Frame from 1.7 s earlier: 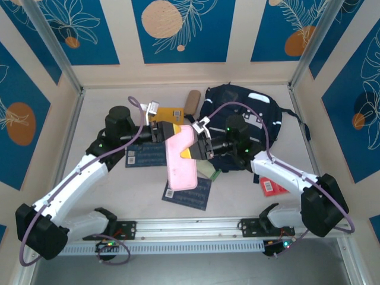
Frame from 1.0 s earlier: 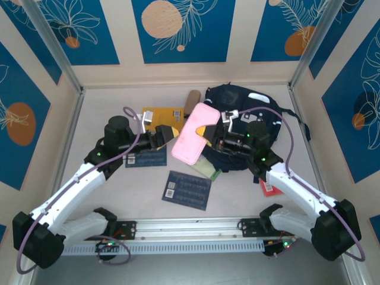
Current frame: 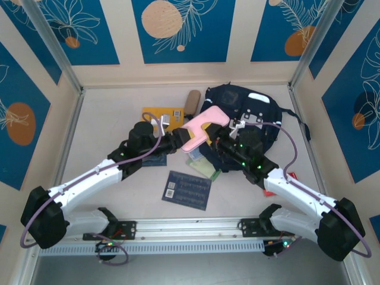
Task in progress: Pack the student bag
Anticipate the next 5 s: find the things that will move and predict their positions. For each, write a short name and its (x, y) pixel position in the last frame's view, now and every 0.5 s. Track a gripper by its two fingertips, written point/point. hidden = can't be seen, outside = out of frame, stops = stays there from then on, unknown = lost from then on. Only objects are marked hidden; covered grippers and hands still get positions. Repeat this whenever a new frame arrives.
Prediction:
pink pencil case: (204, 129) (200, 131) (197, 132) (187, 131) (172, 134) (168, 141) (169, 141) (169, 141) (170, 137) (173, 126) (178, 112)
navy backpack: (239, 127) (239, 127) (239, 127) (239, 127) (239, 127) (239, 127) (239, 127) (238, 127) (237, 125) (238, 122) (236, 119)
robot's left gripper: (188, 140)/(193, 135) (186, 135)/(190, 132) (181, 134)/(185, 131) (172, 130)/(174, 127) (156, 136)/(160, 134) (155, 141)/(159, 139) (155, 141)/(160, 139) (155, 141)/(159, 139) (155, 137)/(159, 135) (161, 127)/(165, 125) (157, 111)/(161, 109)
robot's right gripper: (203, 127)/(204, 131) (203, 130)/(205, 139) (207, 134)/(211, 145) (212, 138)/(220, 147) (210, 144)/(224, 138) (226, 161)/(232, 154) (230, 154)/(234, 149) (226, 143)/(227, 143) (236, 115)/(237, 116) (250, 88)/(250, 88) (248, 87)/(249, 87)

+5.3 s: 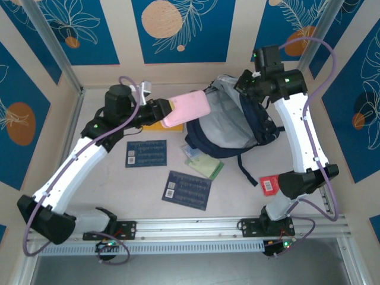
pink pencil case: (185, 109) (215, 119) (240, 125) (253, 131) hidden hidden hidden hidden hidden hidden hidden
navy backpack: (232, 119) (229, 121) (237, 115) (242, 117) (247, 122) (251, 123) (252, 123) (252, 123) (253, 125) (253, 128) (252, 130)
brown glasses case: (192, 103) (192, 103) hidden (192, 103) (192, 103) (192, 103) (192, 103) (192, 103) (191, 100) (178, 131) (172, 162)
robot's left gripper: (170, 109)/(173, 107) (203, 117)/(208, 115) (236, 110)/(247, 105) (221, 99)/(237, 96) (181, 83)/(200, 84) (181, 101)/(199, 105) (184, 104)/(198, 107) (187, 105)/(196, 107) (188, 103)/(197, 104) (169, 131)/(179, 132) (163, 168)/(173, 170)
robot's right gripper: (241, 88)/(241, 88) (234, 92)/(234, 92) (248, 85)/(248, 85) (254, 90)/(255, 91) (244, 105)/(245, 105) (234, 121)/(234, 122) (233, 126)/(233, 126) (233, 125)/(233, 126) (236, 125)/(236, 125) (237, 131)/(237, 131) (231, 136)/(231, 136)

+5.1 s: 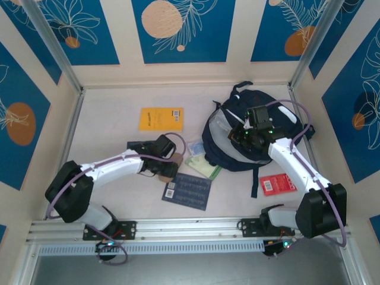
pink pencil case: hidden hidden hidden (251, 140) (246, 140) (240, 139) (240, 138) (238, 139) (234, 140) hidden hidden
navy backpack: (252, 130) (252, 130) (251, 130) (247, 128) (240, 125) (237, 122) (240, 121) (241, 124) (243, 128) (251, 128) (249, 130)
brown glasses case: (171, 167) (171, 168) (170, 155) (185, 137) (210, 127) hidden hidden hidden hidden hidden hidden
robot's left gripper: (164, 169)/(173, 172) (163, 173)/(176, 176) (163, 166)/(174, 168) (174, 145)/(185, 148) (205, 136)/(216, 137) (229, 129)/(239, 127) (238, 123)/(255, 120) (221, 121)/(240, 122) (195, 116)/(215, 120) (171, 139)/(188, 136) (182, 149)/(193, 143)
robot's right gripper: (230, 137)/(230, 137) (229, 138)/(229, 138) (233, 131)/(233, 131) (242, 109)/(242, 109) (235, 105)/(235, 105) (233, 96)/(233, 96) (235, 94)/(235, 94) (242, 98)/(242, 99) (254, 87)/(254, 88) (252, 87)/(252, 88) (249, 93)/(250, 93)

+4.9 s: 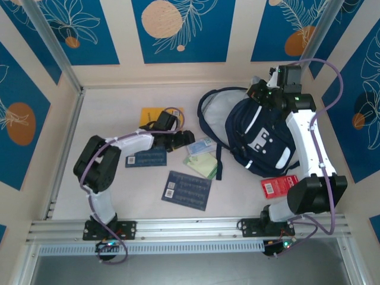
navy backpack: (249, 130) (248, 131) (248, 131) (248, 131) (244, 131) (218, 127) (211, 123) (213, 123) (211, 123) (217, 124) (220, 124)
clear stationery pack with blue label: (202, 145) (202, 147) (202, 145) (201, 141) (178, 130) (152, 122) (173, 123) (189, 118) (202, 121) hidden (217, 125)
yellow notebook: (161, 119) (161, 119) (161, 119) (161, 119) (161, 119) (150, 121) (147, 122) stops
dark blue notebook: (146, 154) (146, 154) (146, 154) (146, 154) (146, 154) (146, 154) (140, 159) stops
robot's left gripper: (180, 146)/(193, 141) (186, 148)/(195, 143) (192, 147)/(196, 144) (193, 137)/(193, 137) (165, 128)/(165, 128) (135, 123)/(135, 123) (155, 121)/(155, 121) (175, 114)/(175, 114) (187, 118)/(188, 118) (213, 118)/(215, 118) (210, 122)/(223, 117)
robot's right gripper: (250, 92)/(250, 92) (248, 94)/(249, 94) (247, 94)/(248, 94) (247, 94)/(247, 95) (232, 92)/(232, 92) (192, 93)/(192, 93) (212, 88)/(212, 88) (214, 88)/(214, 88) (213, 87)/(213, 87) (206, 90)/(206, 90) (216, 86)/(216, 86)

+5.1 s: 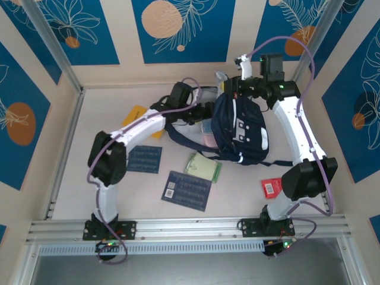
pink pencil case: (214, 138) (219, 126) hidden hidden hidden hidden hidden hidden hidden hidden hidden
navy backpack: (221, 123) (240, 119) (241, 127) (239, 130) stops
clear stationery pack with blue label: (217, 125) (221, 122) (218, 134) hidden hidden hidden hidden hidden hidden hidden hidden
red packet: (281, 187) (281, 187) (281, 187) (281, 187) (281, 187) (278, 186) (262, 187) (244, 189) (230, 189) stops
dark blue notebook: (186, 191) (186, 191) (186, 191) (186, 191) (186, 191) (186, 191) (186, 191) (186, 191) (186, 191) (184, 188) (181, 185)
robot's left gripper: (205, 119)/(218, 113) (192, 111)/(208, 108) (178, 118)/(195, 117) (171, 132)/(188, 132) (171, 139)/(188, 139) (171, 139)/(188, 139) (171, 139)/(188, 139) (179, 149)/(195, 149) (185, 172)/(201, 177) (189, 189)/(205, 194) (164, 168)/(183, 170)
robot's right gripper: (222, 85)/(222, 85) (249, 79)/(249, 79) (218, 92)/(221, 91) (227, 105)/(232, 106) (264, 178)/(271, 188) (269, 181)/(270, 187) (252, 182)/(253, 185) (228, 188)/(229, 191) (230, 167)/(234, 174) (245, 172)/(250, 179) (245, 176)/(251, 182)

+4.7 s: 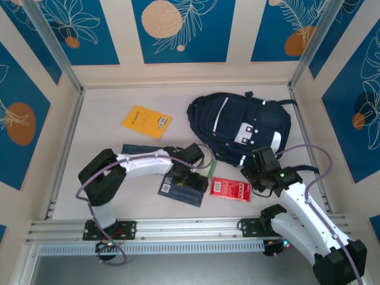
red packet: (230, 189) (226, 189) (222, 188) (217, 188) (213, 191) stops
dark blue notebook: (183, 186) (180, 184) (177, 182) (173, 180) (169, 182) stops
robot's left gripper: (185, 184)/(202, 190) (172, 166)/(191, 171) (192, 172)/(209, 178) (194, 179)/(210, 185) (193, 183)/(208, 188) (194, 190)/(207, 195) stops
robot's right gripper: (245, 172)/(250, 178) (244, 179)/(251, 186) (238, 181)/(247, 188) (224, 179)/(231, 184) (232, 175)/(239, 180) (232, 181)/(240, 186) (231, 181)/(241, 187) (223, 182)/(232, 187) (230, 186)/(240, 191) (228, 190)/(239, 194) (226, 191)/(237, 194)

